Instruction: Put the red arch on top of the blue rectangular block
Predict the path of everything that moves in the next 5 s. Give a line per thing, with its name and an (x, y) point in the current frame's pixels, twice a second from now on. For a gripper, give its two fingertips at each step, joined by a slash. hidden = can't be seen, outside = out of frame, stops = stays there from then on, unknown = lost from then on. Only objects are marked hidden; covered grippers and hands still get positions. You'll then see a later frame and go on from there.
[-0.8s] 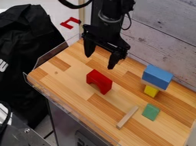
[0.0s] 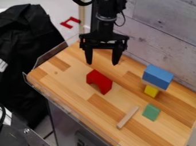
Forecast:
red arch block: (99, 82) (99, 82) (99, 82) (99, 82) (99, 82) (99, 66) (94, 43) (106, 46) (137, 58) (162, 62) (160, 60)
black robot gripper: (89, 64)/(115, 65) (91, 71)/(111, 68) (94, 78)/(108, 71) (94, 84)/(105, 74) (91, 88)/(103, 78) (89, 71)/(104, 65) (83, 45)/(103, 46) (95, 46)/(115, 51) (124, 59)/(145, 61) (149, 66)/(168, 63) (150, 66)/(163, 59)

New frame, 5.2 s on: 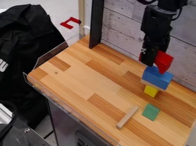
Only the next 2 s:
red arch block: (156, 59) (159, 64) (161, 69) (162, 70) (161, 68)
black robot gripper: (148, 66)/(160, 57) (152, 70)/(162, 61) (154, 74)/(164, 65) (155, 75)/(164, 65) (151, 73)/(162, 63)

